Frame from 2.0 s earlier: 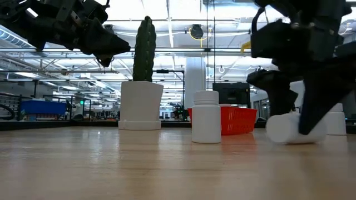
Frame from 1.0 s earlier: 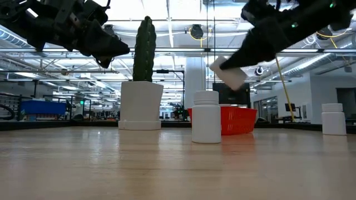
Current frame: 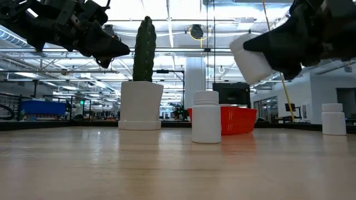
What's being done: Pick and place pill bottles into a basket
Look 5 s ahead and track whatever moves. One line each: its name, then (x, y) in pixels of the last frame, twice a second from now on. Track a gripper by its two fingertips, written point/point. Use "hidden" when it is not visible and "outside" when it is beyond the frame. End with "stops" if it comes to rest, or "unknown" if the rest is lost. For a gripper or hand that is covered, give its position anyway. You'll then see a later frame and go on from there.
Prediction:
white pill bottle: (251, 59) (259, 91) (264, 111) (265, 117) (264, 118) (264, 118) (264, 118) (264, 118) (264, 118) (262, 119) (265, 127)
robot's right gripper: (244, 50)/(244, 60) (238, 85)/(244, 92) (258, 109)/(264, 114) (258, 115)/(265, 121) (255, 90)/(263, 96) (251, 41)/(250, 59) (261, 71)/(255, 85) (261, 88)/(254, 98) (256, 92)/(249, 102) (246, 87)/(244, 90) (262, 67)/(259, 69)

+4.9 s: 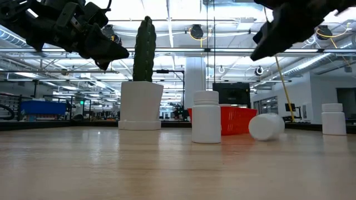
white pill bottle: (267, 127) (257, 127) (260, 127) (264, 127) (272, 127) (284, 127) (289, 122) (267, 100) (245, 78) (258, 106) (255, 117)
robot's right gripper: (253, 59)/(252, 60) (285, 100)/(256, 100) (262, 119)/(238, 111) (268, 140)/(244, 133) (257, 129)/(243, 125) (267, 133)/(252, 130) (286, 141)/(268, 137) (275, 134)/(263, 131) (224, 64)/(225, 71) (239, 92)/(244, 95) (235, 106)/(241, 107)

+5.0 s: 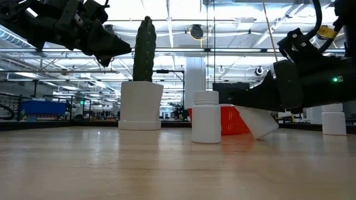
white pill bottle: (255, 117) (261, 126) (266, 128) (275, 129) (275, 124) (265, 112) (258, 108) (256, 116) (271, 118) (279, 118) (279, 118)
robot's right gripper: (235, 106)/(241, 107) (234, 105)/(240, 106) (235, 74)/(235, 83) (237, 111)/(239, 126) (270, 151)/(263, 154) (270, 145)/(264, 144) (237, 92)/(241, 96) (239, 110)/(245, 111) (242, 108)/(248, 108) (239, 38)/(240, 45) (271, 72)/(263, 84)

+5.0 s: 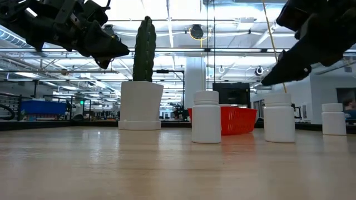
white pill bottle: (279, 118) (279, 118) (260, 105) (241, 93) (225, 87) (221, 105) (215, 114) (208, 116) hidden hidden hidden
robot's right gripper: (271, 72)/(263, 84) (275, 108)/(267, 113) (270, 106)/(266, 109) (238, 67)/(236, 70) (216, 77)/(218, 79) (207, 101)/(208, 102) (199, 113)/(201, 114) (199, 101)/(200, 102) (202, 71)/(198, 76) (206, 65)/(195, 75) (201, 88)/(191, 96)

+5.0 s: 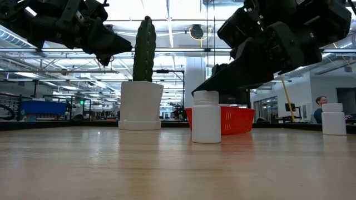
white pill bottle: (206, 117) (206, 117) (213, 86) (223, 98) (233, 109) (239, 116) stops
robot's right gripper: (201, 88)/(191, 96) (197, 99)/(191, 104) (205, 73)/(202, 77) (222, 79)/(224, 79) (231, 98)/(233, 98) (232, 110)/(234, 111) (219, 81)/(220, 85) (162, 40)/(163, 50) (69, 41)/(86, 57) (198, 56)/(207, 58) (276, 86)/(287, 90)

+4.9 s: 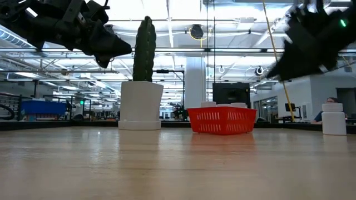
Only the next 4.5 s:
robot's right gripper: (267, 76)/(279, 80) (285, 88)/(293, 92) (290, 74)/(294, 78) (273, 56)/(274, 60) (280, 87)/(283, 91) (292, 82)/(299, 89) (313, 79)/(321, 82) (324, 86)/(332, 87) (331, 92)/(340, 93) (326, 101)/(341, 99)

